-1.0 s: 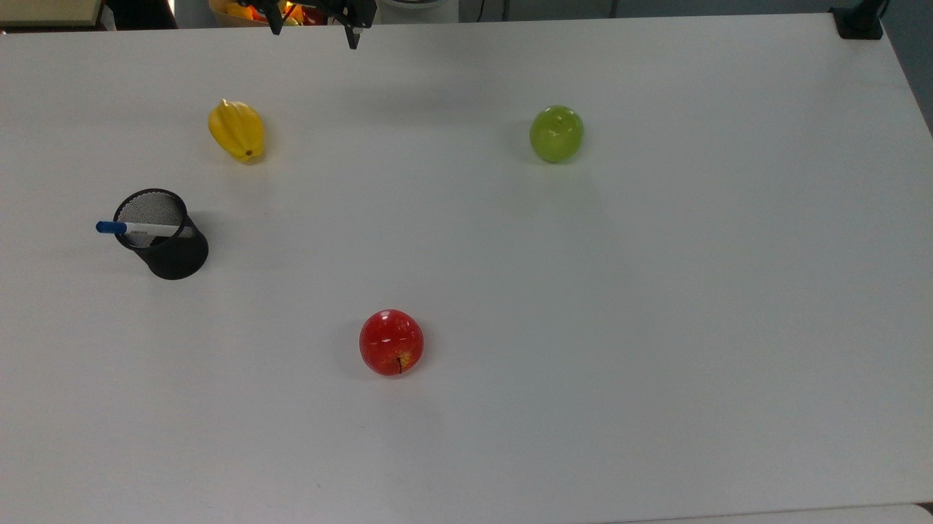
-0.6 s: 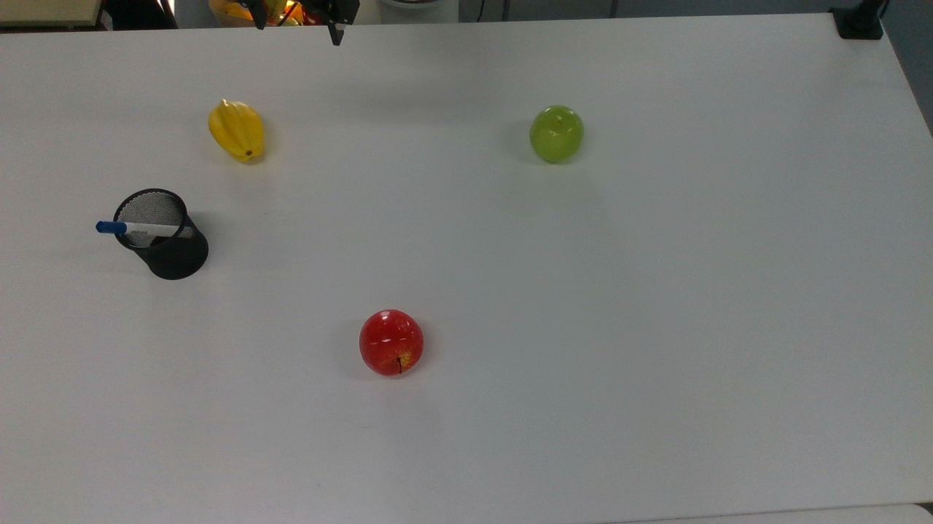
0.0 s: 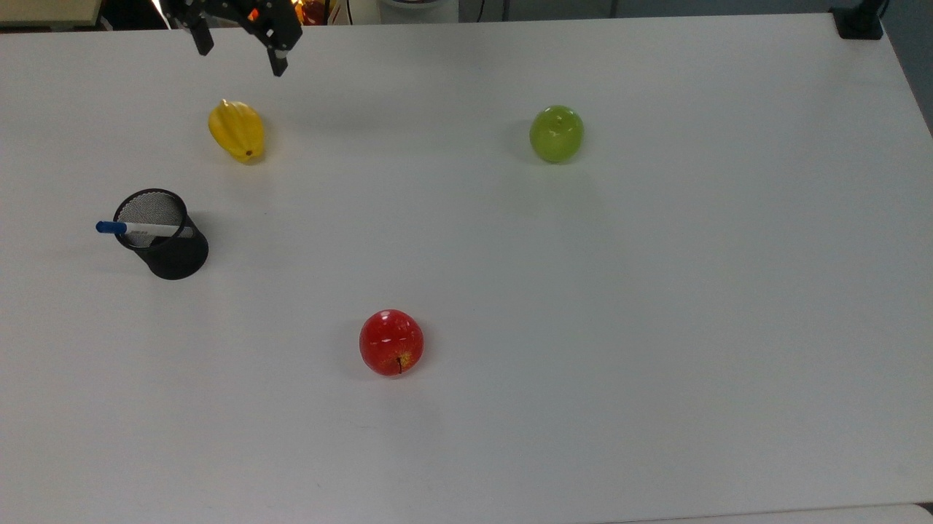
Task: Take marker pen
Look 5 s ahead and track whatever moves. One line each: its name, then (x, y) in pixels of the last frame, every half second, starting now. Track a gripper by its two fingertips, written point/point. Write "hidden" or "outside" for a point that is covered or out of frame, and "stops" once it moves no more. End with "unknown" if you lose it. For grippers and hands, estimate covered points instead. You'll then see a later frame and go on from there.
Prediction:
white marker with blue cap: (144, 230) (144, 230) (144, 230) (144, 230) (144, 230) (145, 230) (148, 232) (151, 223) (127, 197) (162, 158) (282, 110)
gripper: (210, 53)/(277, 71) (118, 95)/(176, 123) (62, 144)/(110, 178) (43, 190)/(72, 227) (66, 207)/(90, 242) (92, 227)/(112, 254) (99, 237)/(109, 250) (107, 232)/(115, 240) (74, 207)/(82, 215) (62, 153)/(69, 160) (248, 123)/(260, 128)

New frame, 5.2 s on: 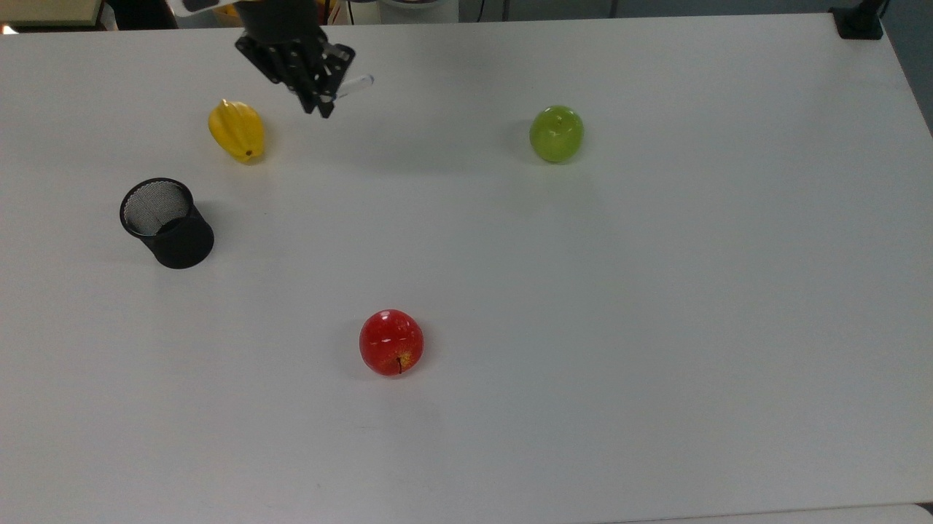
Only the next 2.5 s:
white marker with blue cap: (347, 90) (394, 79) (401, 103) (411, 118) stops
gripper: (315, 108)/(328, 111) (388, 107)/(401, 108) (398, 135)/(411, 135) (390, 138)/(425, 139) (339, 115)/(404, 122) (295, 41)/(364, 54)

